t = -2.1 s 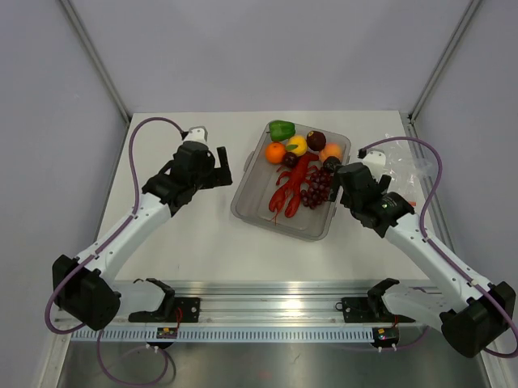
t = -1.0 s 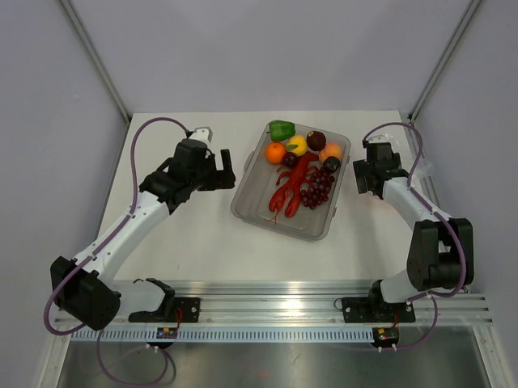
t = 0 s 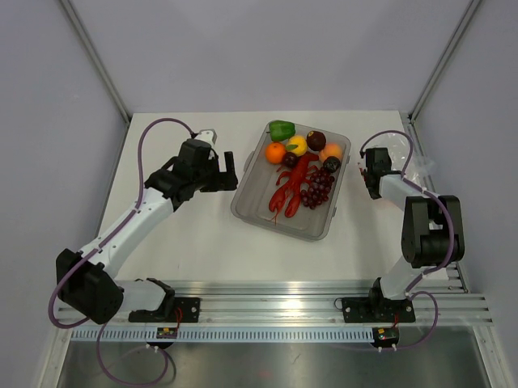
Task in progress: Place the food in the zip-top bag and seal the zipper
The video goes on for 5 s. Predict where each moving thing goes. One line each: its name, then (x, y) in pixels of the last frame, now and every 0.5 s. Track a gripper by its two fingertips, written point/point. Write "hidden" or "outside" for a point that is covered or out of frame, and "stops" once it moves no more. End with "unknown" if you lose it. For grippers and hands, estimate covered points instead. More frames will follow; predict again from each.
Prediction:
clear zip-top bag with orange zipper: (397, 170) (394, 178) (375, 187) (356, 209) (355, 208) (357, 203) (359, 207) (363, 203) (366, 199) stops
robot's left gripper: (210, 183)/(238, 181) (224, 180)/(250, 181) (287, 180)/(309, 185) (325, 194)/(346, 199) (343, 196)/(348, 198) (339, 194)/(339, 194) (343, 199)/(343, 199) (330, 197)/(346, 202) (299, 175)/(314, 181) (308, 183)/(322, 189) (307, 181)/(325, 188)
robot's right gripper: (382, 194)/(388, 192) (383, 177)/(383, 177) (364, 184)/(364, 184) (356, 197)/(356, 197) (357, 203)/(357, 203) (379, 204)/(379, 204) (375, 206)/(375, 206) (373, 198)/(373, 198) stops

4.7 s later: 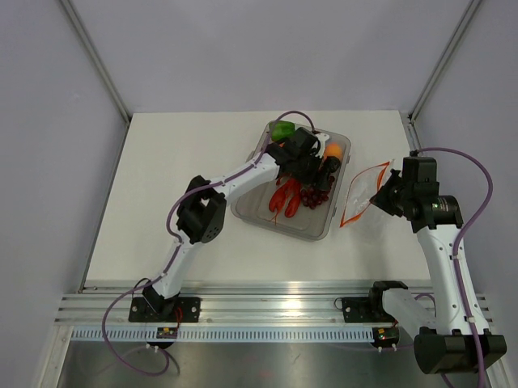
clear zip-top bag with orange zipper: (367, 200) (367, 200) (367, 200) (367, 200) (367, 200) (366, 199) (364, 198) (367, 195) (365, 189) (361, 192) (353, 196)
blackish round fruit: (332, 164) (332, 164) (332, 164) (332, 164) (332, 164) (329, 164) (317, 162) (319, 163) (333, 170) (337, 178) (338, 185)
robot's left gripper: (311, 181)/(328, 188) (307, 182)/(325, 188) (319, 156)/(340, 163) (319, 159)/(339, 165) (323, 157)/(340, 163) (325, 159)/(337, 163) (314, 157)/(326, 162) (312, 152)/(324, 157) (330, 167)/(339, 169) (333, 170)/(341, 171) (332, 177)/(344, 178)
robot's right gripper: (372, 200)/(372, 200) (370, 200)/(370, 200) (369, 201)/(369, 201) (369, 201)/(369, 201) (367, 201)/(367, 201) (366, 201)/(366, 201) (364, 198)/(364, 198) (352, 189)/(352, 189) (344, 181)/(344, 181) (339, 173)/(339, 173) (335, 175)/(335, 175)

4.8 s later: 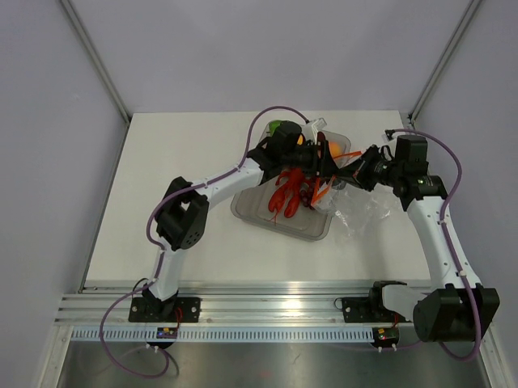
blackish round fruit: (338, 182) (338, 190) (339, 199) (340, 200) (340, 200) (340, 200) (340, 200) (342, 200) (347, 202) (352, 209) (356, 228)
small dark purple plum: hidden hidden (290, 159) (290, 159) (290, 159) (290, 159) (287, 160) (306, 166) (322, 180) (333, 190) (341, 191)
robot's left gripper: (334, 175)/(343, 176) (319, 178)/(334, 182) (287, 154)/(303, 157) (278, 157)/(298, 157) (282, 162)/(299, 159) (286, 162)/(298, 160) (280, 165)/(293, 164) (300, 160)/(314, 162) (326, 187)/(337, 190) (332, 191)/(344, 193) (333, 188)/(348, 191)
robot's right gripper: (335, 174)/(335, 174) (336, 176)/(336, 176) (342, 178)/(342, 178) (345, 181)/(345, 181) (344, 181)/(344, 181) (344, 182)/(344, 182) (343, 184)/(343, 184) (342, 185)/(342, 185) (344, 185)/(344, 185) (342, 187)/(342, 187) (341, 189)/(341, 189)

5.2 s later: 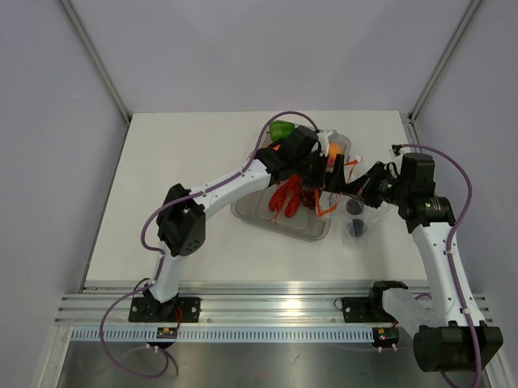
blackish round fruit: (357, 228) (355, 230) (341, 227) (340, 227) (341, 229) (341, 229) (342, 230) (341, 230) (341, 230) (342, 230) (343, 227)
small dark purple plum: (355, 206) (368, 221) (356, 219) (355, 219) (355, 220) (355, 221) (356, 223) (355, 223) (355, 223) (356, 222) (358, 218)
bunch of red grapes: (314, 188) (317, 188) (317, 188) (317, 189) (317, 190) (308, 181) (302, 160) (317, 159) (331, 162) (341, 171) (335, 172)
robot's left gripper: (327, 188)/(348, 193) (301, 167)/(319, 179) (296, 173)/(315, 181) (314, 173)/(331, 181) (318, 179)/(326, 183) (310, 174)/(311, 175) (302, 148)/(303, 149) (313, 136)/(314, 136) (326, 147)/(327, 147) (337, 155)/(337, 155) (337, 158)/(337, 158)
robot's right gripper: (341, 189)/(341, 189) (348, 192)/(348, 192) (356, 193)/(356, 193) (358, 196)/(358, 196) (357, 196)/(357, 196) (355, 194)/(355, 194) (352, 193)/(352, 193) (347, 191)/(347, 191) (345, 191)/(345, 191) (340, 188)/(340, 188) (337, 186)/(337, 186)

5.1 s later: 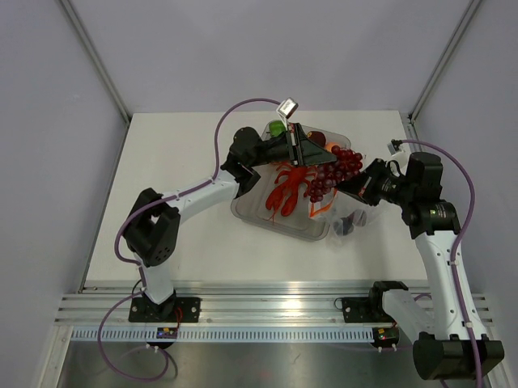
clear zip-top bag with orange zipper: (345, 206) (347, 209) (343, 213) (334, 218) (331, 219) (331, 215) (337, 211) (342, 209) (340, 210) (338, 212) (352, 198)
blackish round fruit: (343, 226) (338, 236) (334, 241) (337, 252) (335, 254) (335, 250) (340, 243) (345, 240) (342, 244) (336, 246) (345, 232)
small dark purple plum: (359, 217) (356, 230) (351, 236) (349, 240) (346, 240) (344, 236) (346, 229) (348, 227) (346, 231) (343, 234) (355, 223)
bunch of red grapes: (334, 172) (332, 171) (333, 178) (324, 194) (325, 199) (321, 202) (328, 205) (338, 212) (338, 213) (340, 216) (352, 203)
robot's left gripper: (337, 157)/(337, 157) (336, 157)/(336, 156) (332, 168)/(333, 168) (326, 184)/(326, 184) (325, 191)/(325, 191) (312, 192)/(313, 192) (326, 200)/(326, 200) (323, 191)/(331, 198) (297, 194)/(315, 198) (316, 207)/(316, 207) (339, 191)/(339, 191)
robot's right gripper: (336, 186)/(336, 186) (334, 184)/(334, 184) (334, 181)/(334, 181) (334, 176)/(334, 176) (335, 174)/(335, 174) (338, 172)/(338, 172) (337, 171)/(337, 171) (339, 175)/(339, 175) (341, 177)/(341, 177) (346, 181)/(346, 181) (371, 174)/(371, 174)

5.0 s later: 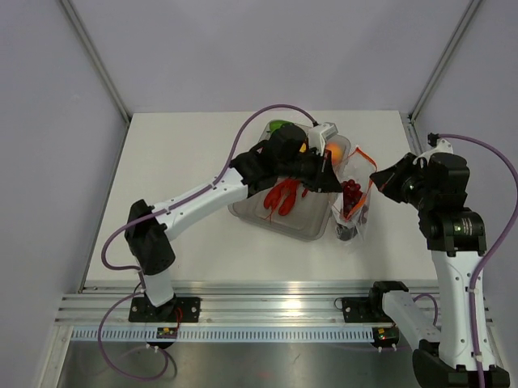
clear zip-top bag with orange zipper: (353, 196) (347, 209) (348, 209) (347, 208) (345, 208) stops
clear grey plastic tray: (289, 181) (289, 181) (288, 181) (278, 180) (259, 180) stops
bunch of red grapes: (353, 202) (348, 214) stops
dark red apple: hidden (316, 140) (315, 140) (304, 141) (284, 141) (280, 141) (280, 141) (280, 141) hidden hidden (299, 167)
peach: (330, 154) (330, 154) (329, 154) (319, 155) (299, 154) (296, 154) (296, 154) (296, 154) (294, 157) (291, 163) hidden
red toy lobster: (291, 183) (291, 183) (290, 183) (281, 184) (263, 184) (261, 184) stops
robot's left gripper: (342, 190)/(342, 190) (295, 164)/(315, 170) (239, 166)/(261, 169) (230, 178)/(237, 179) (195, 173)/(220, 172) (253, 134)/(279, 140) (265, 133)/(289, 140) (269, 136)/(291, 144) (271, 138)/(286, 144) (264, 140)/(281, 146) (293, 162)/(307, 172)
robot's right gripper: (372, 175)/(372, 175) (366, 195)/(366, 195) (365, 193)/(365, 193) (363, 191)/(363, 191) (358, 190)/(358, 190) (357, 189)/(357, 189) (356, 189)/(356, 189) (355, 190)/(355, 190) (355, 190)/(355, 190) stops

